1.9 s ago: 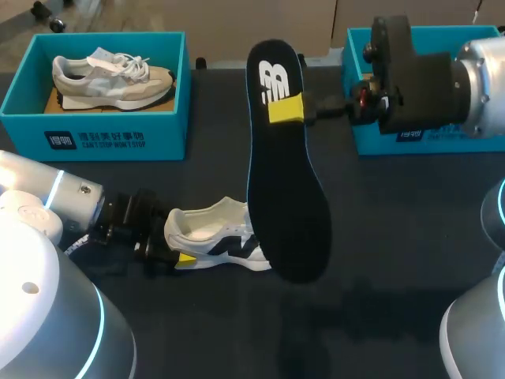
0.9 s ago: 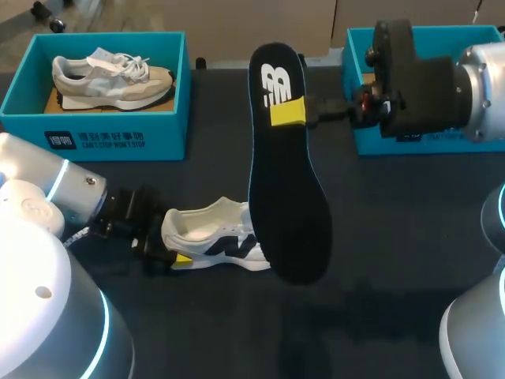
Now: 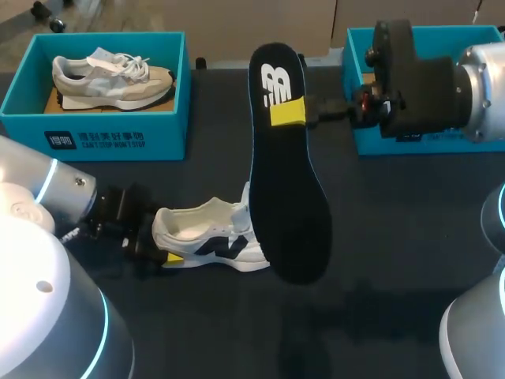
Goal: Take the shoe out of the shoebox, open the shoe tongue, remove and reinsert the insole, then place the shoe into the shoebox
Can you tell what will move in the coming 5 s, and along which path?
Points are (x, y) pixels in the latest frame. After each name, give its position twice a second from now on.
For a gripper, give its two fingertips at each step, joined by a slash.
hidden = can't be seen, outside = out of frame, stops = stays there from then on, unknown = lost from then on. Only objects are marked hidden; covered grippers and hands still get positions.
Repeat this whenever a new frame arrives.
robot's left gripper: (184, 226)/(181, 259) (183, 225)/(180, 259) (182, 221)/(178, 254) (179, 218)/(176, 251) (172, 210)/(170, 244) (171, 210)/(168, 244) (165, 205)/(161, 241) (166, 196)/(159, 232) stops

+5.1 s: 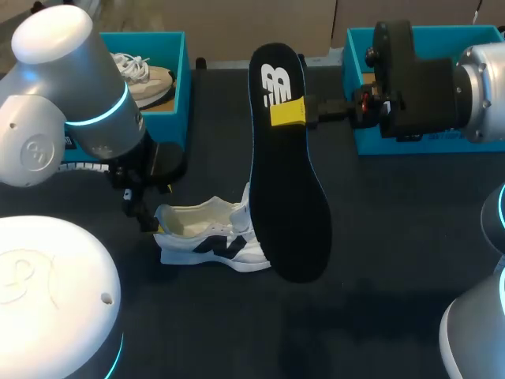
white sneaker with black logo: (226, 235) (226, 235) (226, 235) (226, 235) (226, 235) (220, 233) (216, 215) (223, 204) (226, 202) (234, 209) (250, 226)
robot's left gripper: (165, 194)/(159, 231) (176, 189)/(168, 227) (207, 181)/(198, 217) (221, 190)/(212, 223) (223, 206)/(217, 226) (219, 219)/(218, 221) (217, 199)/(216, 199) (232, 189)/(230, 189) (234, 187)/(232, 187) (246, 195)/(244, 195) (262, 211)/(260, 211)

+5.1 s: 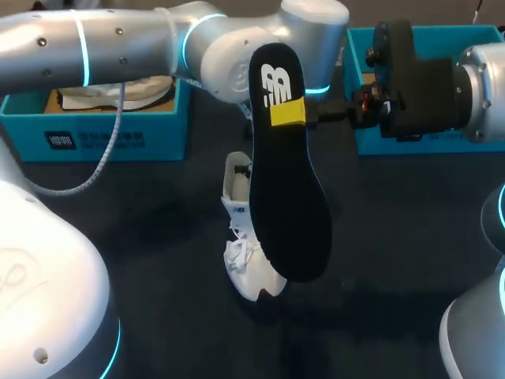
white sneaker with black logo: (253, 229) (255, 246) stops
black and blue insole: (286, 167) (286, 167) (286, 167) (291, 161) (304, 146) (322, 134) (343, 128) (344, 130) (352, 112) (347, 100) (341, 88)
robot's left gripper: (262, 214)/(260, 214) (261, 231)/(260, 231) (272, 234)/(259, 233) (292, 199)/(250, 202) (295, 167)/(251, 174) (273, 121)/(228, 132) (256, 105)/(214, 125) (260, 94)/(219, 117) (247, 79)/(214, 109) (249, 72)/(226, 110) (257, 59)/(243, 103)
robot's right gripper: (271, 118)/(271, 119) (271, 118)/(271, 119) (271, 118)/(271, 119) (271, 118)/(271, 119) (286, 89)/(286, 89) (324, 81)/(323, 82) (348, 76)/(348, 77) (353, 77)/(353, 78) (359, 52)/(358, 53) (339, 41)/(339, 43) (333, 38)/(334, 39)

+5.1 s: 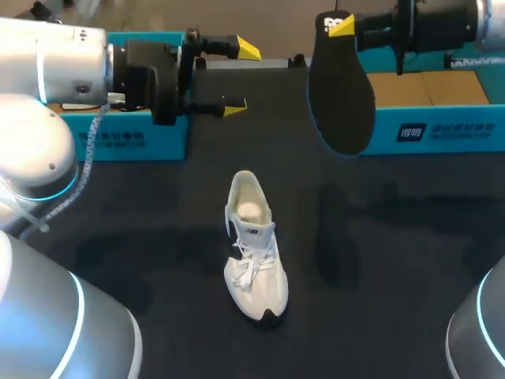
black and blue insole: (340, 85) (309, 78) (294, 85) (290, 84) (285, 81) (277, 80) (267, 84) (263, 88) (263, 90) (266, 100) (268, 97)
robot's left gripper: (259, 58)/(246, 102) (267, 54)/(260, 98) (283, 56)/(278, 94) (287, 74)/(286, 80) (287, 75)/(287, 78) (274, 73)/(273, 77) (262, 75)/(262, 78) (261, 82)/(261, 85) (261, 82)/(261, 85) (262, 87)/(262, 90) (267, 96)/(266, 100)
robot's right gripper: (329, 36)/(329, 38) (300, 33)/(300, 34) (284, 41)/(284, 42) (281, 46)/(281, 47) (286, 37)/(288, 58) (314, 48)/(314, 93) (318, 49)/(317, 95) (351, 60)/(347, 103) (363, 57)/(359, 100) stops

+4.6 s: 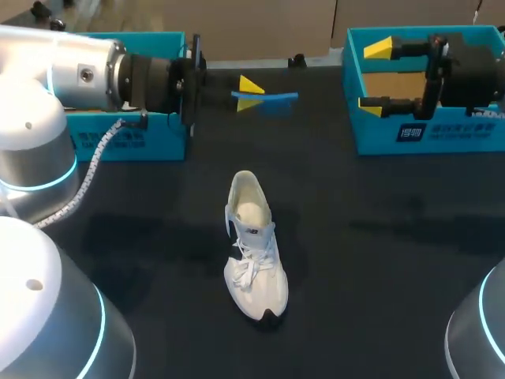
black and blue insole: (267, 102) (268, 96) (270, 89) (271, 91) (271, 99) (275, 112) stops
robot's left gripper: (263, 93)/(263, 97) (266, 95)/(266, 98) (267, 87)/(267, 89) (269, 81)/(269, 82) (268, 80)/(268, 79) (272, 91)/(272, 89) (275, 91)/(275, 88) (275, 86)/(275, 83) stops
robot's right gripper: (363, 57)/(359, 101) (364, 57)/(359, 101) (364, 57)/(359, 101) (364, 57)/(359, 101) (364, 57)/(359, 101) (363, 56)/(360, 97) (353, 59)/(364, 99) (342, 47)/(365, 85) (329, 33)/(365, 66) (324, 33)/(371, 57) (305, 42)/(360, 57)

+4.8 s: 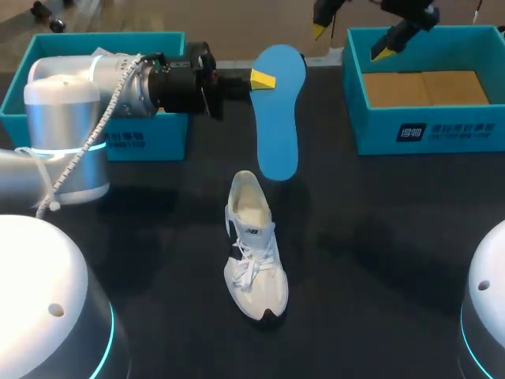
robot's right gripper: (316, 38)/(368, 56) (288, 47)/(345, 58) (266, 54)/(324, 59) (251, 62)/(308, 62) (247, 63)/(304, 63) (260, 61)/(317, 64) (294, 49)/(350, 58) (307, 44)/(359, 57) (327, 46)/(369, 68) (338, 59)/(367, 87) (351, 68)/(364, 102)

